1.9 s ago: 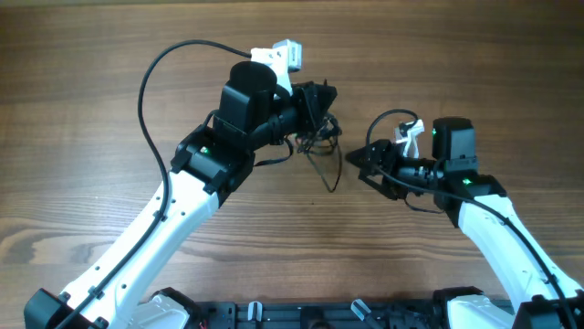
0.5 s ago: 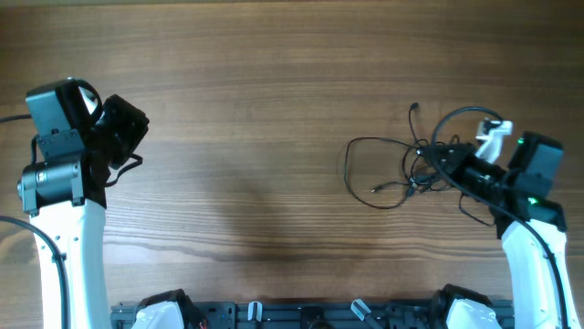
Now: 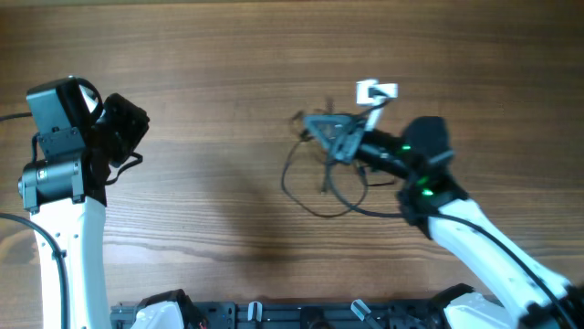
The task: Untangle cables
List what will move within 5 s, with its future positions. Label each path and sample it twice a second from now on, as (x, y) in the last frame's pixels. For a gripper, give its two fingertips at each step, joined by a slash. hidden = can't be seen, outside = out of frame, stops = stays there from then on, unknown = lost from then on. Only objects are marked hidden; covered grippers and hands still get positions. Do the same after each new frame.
thin black cable: (330, 155) (306, 155) (306, 157) (307, 157) (308, 155) (308, 157) (307, 157) stops
black USB cable: (319, 178) (294, 181) (294, 181) (296, 183) (300, 186) stops
thick black cable: (328, 151) (299, 149) (303, 152) (303, 150) (303, 148) (299, 154) (292, 155) stops
robot's left gripper: (143, 113)/(143, 112) (150, 144)/(162, 125) (275, 138)/(295, 132) (287, 130)/(302, 129) (291, 143)/(292, 143) (294, 147)/(300, 149) (263, 121)/(279, 122) (250, 121)/(269, 119) (240, 123)/(280, 117) (240, 131)/(277, 124) (235, 130)/(275, 123)
robot's right gripper: (303, 119)/(303, 119) (361, 105)/(378, 123) (411, 156)/(436, 186) (411, 158)/(437, 186) (384, 147)/(396, 162) (339, 136)/(350, 160) (324, 125)/(334, 149) (301, 131)/(306, 143) (314, 121)/(321, 135) (304, 131)/(311, 138) (294, 136)/(301, 143)

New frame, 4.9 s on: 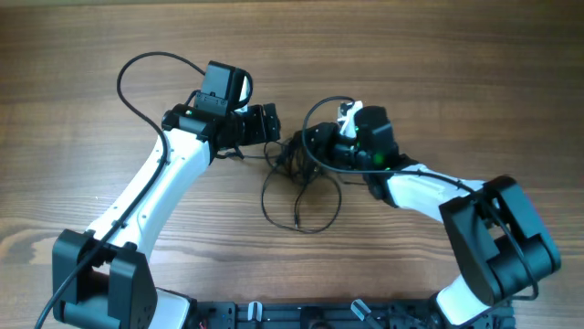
thin black cable: (303, 157) (301, 157) (303, 157) (301, 157) (295, 148) (288, 136) (292, 136) (302, 141) (329, 147) (359, 154) (347, 159)
black USB cable: (302, 186) (300, 186) (299, 186) (289, 182) (286, 174) (285, 166) (289, 167) (300, 170) (314, 167) (337, 159) (328, 172)
thick black cable: (292, 155) (292, 155) (297, 155) (290, 158) (290, 145) (292, 127) (295, 127) (302, 129) (307, 134) (297, 133) (276, 169)
robot's left gripper: (242, 131)/(279, 124) (232, 130)/(274, 122) (257, 148)/(295, 145) (267, 154)/(267, 154) (246, 105)/(246, 105) (273, 99)/(273, 99) (291, 111)/(291, 111) (298, 117)/(298, 117) (281, 109)/(281, 110) (222, 90)/(222, 90) (196, 100)/(236, 94)
robot's right gripper: (297, 134)/(304, 142) (302, 146)/(303, 148) (304, 154)/(305, 154) (324, 156)/(325, 156) (407, 149)/(415, 163) (386, 159)/(405, 175) (332, 135)/(345, 143) (301, 125)/(305, 129) (325, 134)/(325, 134) (431, 164)/(431, 165) (420, 145)/(442, 181)

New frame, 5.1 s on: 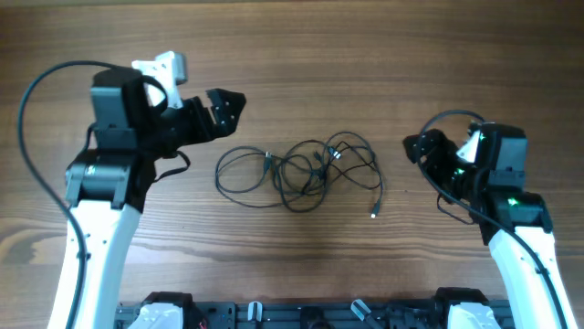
thin black cable: (342, 160) (342, 160) (340, 158) (338, 146) (382, 128) (456, 126) (469, 171) (447, 181) (447, 181) (420, 142) (424, 131)
black USB cable: (324, 175) (324, 175) (324, 175) (328, 172) (354, 161) (383, 161) (404, 175) (404, 175) (404, 175) (351, 157) (315, 137)
thick black cable: (272, 178) (272, 178) (271, 176) (274, 165) (319, 153) (364, 154) (370, 169) (370, 169) (370, 169) (308, 146) (255, 133)
robot's left gripper: (203, 106)/(242, 98) (163, 135)/(197, 103) (157, 142)/(190, 109) (202, 141)/(237, 124) (303, 153)/(336, 139) (296, 173)/(325, 155) (276, 144)/(297, 121) (345, 138)/(376, 133) (394, 147)/(411, 161) (256, 110)/(257, 110) (201, 128)/(231, 116)
robot's right gripper: (406, 140)/(429, 167) (303, 170)/(322, 183) (297, 166)/(311, 176) (329, 90)/(329, 90) (366, 48)/(366, 48) outside (532, 130)/(532, 130) (490, 162)/(490, 162) (489, 163)/(490, 163) (502, 148)/(502, 148) (569, 139)/(570, 140)

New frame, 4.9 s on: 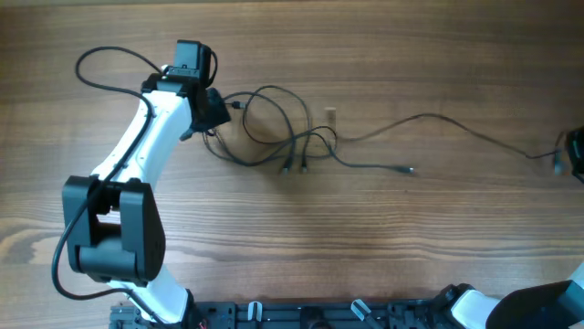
thin black cable: (438, 135) (367, 114) (351, 128) (476, 125) (575, 131) (578, 159) stops
robot's left gripper: (193, 126)/(219, 116) (208, 128)/(249, 114) (208, 128)/(249, 114) (208, 128)/(249, 114) (208, 128)/(249, 114) (208, 128)/(249, 114) (208, 127)/(249, 114) (208, 127)/(249, 114) (211, 122)/(251, 108) (162, 151)/(198, 125) (169, 155)/(202, 126)
robot's right gripper: (572, 142)/(572, 142) (439, 89)/(440, 89) (345, 104)/(382, 106) (376, 113)/(377, 113) outside outside (531, 166)/(559, 210) (462, 179)/(483, 205) (474, 151)/(494, 172) (305, 128)/(328, 134) (311, 126)/(328, 140)

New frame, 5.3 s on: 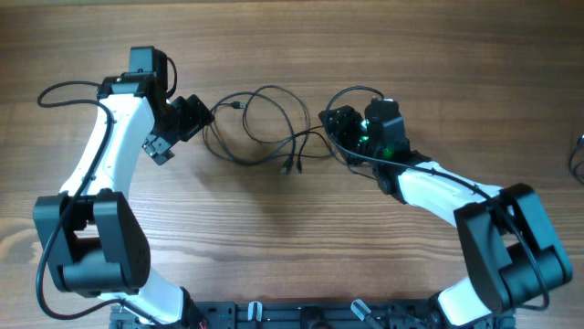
black USB cable: (315, 137) (338, 131) (365, 127) (377, 140) (369, 151) (400, 150) (435, 144) (456, 111) (469, 84) (471, 102) (524, 80)
thick black cable: (255, 133) (278, 131) (305, 135) (327, 152) (329, 160) (290, 126) (238, 103) (241, 123) (274, 131) (275, 145) (278, 151)
robot's left gripper: (175, 153)/(208, 125) (178, 152)/(211, 124) (217, 139)/(251, 113) (288, 100)/(320, 92) (360, 152)/(377, 143) (379, 143)/(379, 143) (169, 90)/(169, 90) (150, 141)/(150, 141) (144, 166)/(144, 166) (221, 89)/(221, 89) (192, 129)/(192, 129)
robot's right gripper: (322, 114)/(333, 133) (323, 103)/(323, 103) (388, 86)/(388, 86) (399, 110)/(400, 110) (382, 128)/(382, 128) (384, 144)/(384, 144) (562, 119)/(562, 120) outside outside (395, 54)/(395, 54) outside

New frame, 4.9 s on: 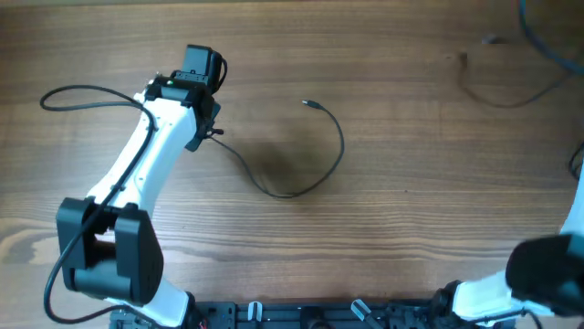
black USB cable: (520, 78) (538, 87) (488, 69) (493, 76) (508, 89) (507, 82) (509, 73) (510, 64) (511, 53) (514, 58) (514, 58)
thick black cable: (278, 151) (278, 151) (278, 151) (278, 151) (278, 151) (277, 150) (274, 148) (274, 148) (274, 148) (312, 152) (301, 154)
robot's left gripper: (191, 127)/(191, 127) (194, 132)/(194, 132) (196, 126)/(196, 126) (197, 123)/(197, 123) (197, 126)/(197, 126) (213, 124)/(213, 124) (235, 128)/(235, 127) (236, 128)/(236, 127) (238, 125)/(238, 125) (332, 179)/(332, 179) (205, 132)/(245, 113)
robot's right gripper: outside (526, 2)/(526, 2) outside outside (523, 24)/(538, 20) (452, 69)/(496, 76) (456, 122)/(480, 122) (525, 46)/(525, 46) (508, 59)/(548, 71) (474, 56)/(500, 84) (339, 94)/(380, 103)

